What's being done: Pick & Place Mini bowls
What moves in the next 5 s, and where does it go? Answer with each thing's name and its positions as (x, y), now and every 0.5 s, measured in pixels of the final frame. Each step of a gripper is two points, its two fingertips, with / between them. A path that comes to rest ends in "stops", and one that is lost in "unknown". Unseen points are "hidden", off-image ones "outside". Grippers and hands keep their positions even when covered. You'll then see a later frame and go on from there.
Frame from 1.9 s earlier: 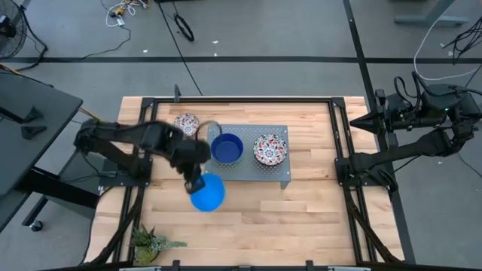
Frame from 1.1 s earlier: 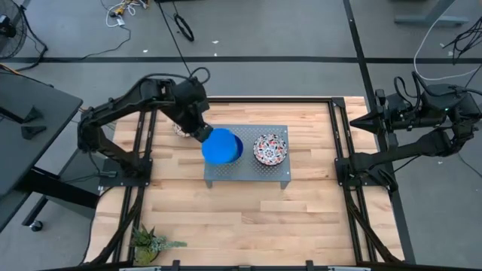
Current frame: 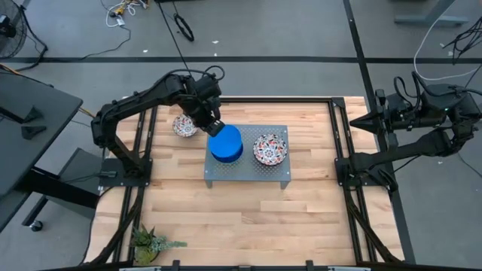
robot's left gripper: (214, 132)/(214, 132) (213, 133)/(213, 133) (214, 135)/(214, 135) (216, 137)/(216, 137) (215, 137)/(216, 138) (215, 138)/(218, 140) (214, 136)/(218, 140) (213, 135)/(217, 140) (230, 128)/(230, 132) (233, 134)/(233, 135) (226, 139)/(226, 139)

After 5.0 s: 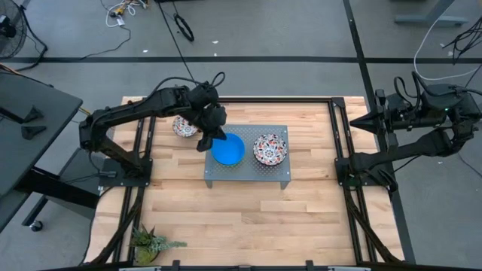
robot's left gripper: (226, 139)/(226, 139) (219, 143)/(219, 143) (218, 142)/(218, 142) (216, 143)/(216, 143) (211, 139)/(211, 139) (194, 138)/(194, 138) (184, 143)/(185, 143) (182, 141)/(183, 144) (180, 135)/(183, 146) (181, 133)/(184, 143) (182, 132)/(185, 142)

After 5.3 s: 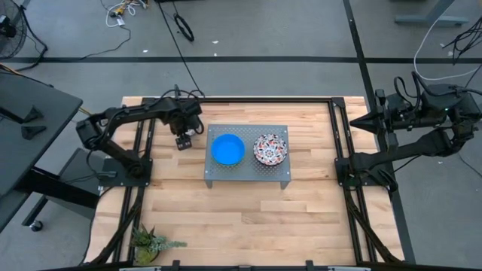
dark bowl with floral interior: (186, 125) (186, 125) (184, 126) (182, 126) (181, 125) (181, 123) (185, 111) (194, 99) (213, 105) (238, 120) (256, 149)
robot's left gripper: (182, 132)/(185, 141) (183, 134)/(185, 143) (183, 136)/(185, 141) (184, 138)/(184, 140) (183, 138)/(183, 139) (183, 136)/(183, 137) (183, 126)/(183, 126) (193, 112)/(193, 113) (208, 118)/(208, 119) (233, 132)/(233, 133) (249, 162)/(249, 163)

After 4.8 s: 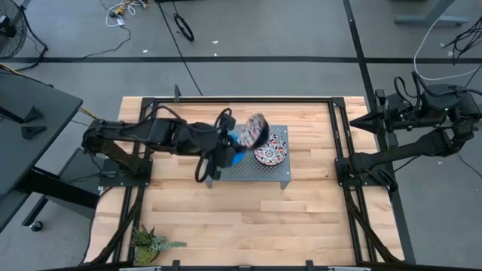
dark bowl with floral interior: (253, 132) (259, 174) (255, 192) (247, 203) (244, 206) (241, 211) (237, 215) (231, 222) (232, 220) (233, 218) (236, 215)
robot's left gripper: (245, 147)/(245, 148) (247, 186)/(247, 187) (234, 205)/(233, 206) (226, 211)/(225, 212) (219, 219)/(218, 220) (216, 220)/(215, 220) (211, 222)/(210, 223) (204, 227)/(203, 227) (204, 226)/(203, 227) (206, 225)/(205, 225) (208, 223)/(207, 224)
robot's right gripper: (348, 124)/(348, 124) (348, 124)/(348, 124) (348, 124)/(348, 124) (348, 124)/(348, 124) (350, 114)/(350, 113) (355, 97)/(355, 97) (327, 121)/(327, 121) (317, 147)/(317, 147) (303, 173)/(293, 165) (301, 197)/(279, 181) (286, 207)/(265, 191)

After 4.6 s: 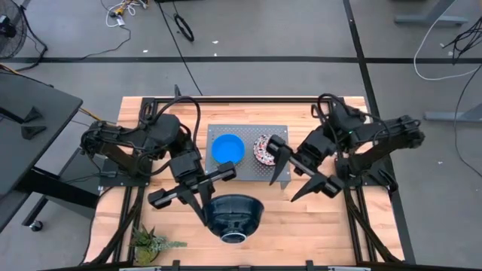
dark bowl with floral interior: (233, 218) (236, 214) (239, 211) (238, 212) (238, 213) (239, 213) (241, 212) (241, 209) (241, 205) (240, 201) (242, 199)
robot's left gripper: (206, 224)/(205, 225) (209, 222)/(208, 223) (214, 218)/(213, 218) (215, 218)/(214, 219) (212, 219)/(211, 220) (212, 220)/(211, 220) (215, 218)/(214, 219) (220, 215)/(219, 216) (221, 214)/(220, 215) (218, 209)/(217, 210) (220, 208)/(219, 209)
robot's right gripper: (296, 199)/(275, 183) (286, 209)/(265, 194) (287, 216)/(267, 200) (279, 215)/(259, 198) (281, 219)/(260, 203) (277, 217)/(257, 201) (274, 219)/(255, 203) (271, 216)/(253, 199) (271, 215)/(253, 199) (277, 215)/(258, 198) (273, 211)/(259, 200)

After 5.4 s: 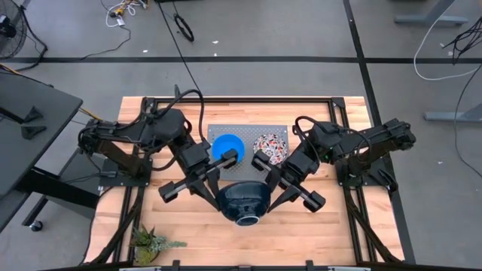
dark bowl with floral interior: (244, 202) (246, 196) (248, 191) (254, 193) (264, 173) (269, 154) (271, 143) (274, 134) (274, 132) (274, 131) (273, 136)
robot's left gripper: (220, 209)/(219, 209) (228, 202)/(220, 208) (235, 197)/(213, 211) (226, 177)/(204, 193) (204, 141)/(182, 160) (214, 128)/(200, 146) (218, 127)/(212, 139) (209, 132)/(209, 132) stops
robot's right gripper: (268, 208)/(264, 205) (268, 207)/(265, 204) (267, 205)/(266, 205) (275, 207)/(274, 207) (280, 194)/(280, 193) (279, 174)/(278, 173) (278, 158)/(278, 158) (281, 149)/(281, 148) (282, 147)/(282, 147) (284, 145)/(284, 145) (285, 150)/(284, 150)

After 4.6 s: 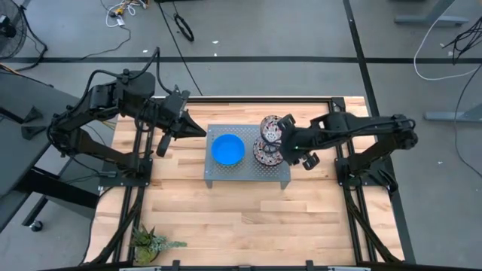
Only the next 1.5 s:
dark bowl with floral interior: (274, 131) (272, 137) (270, 143) (269, 148)
robot's right gripper: (285, 145)/(284, 144) (285, 152)/(285, 152) stops

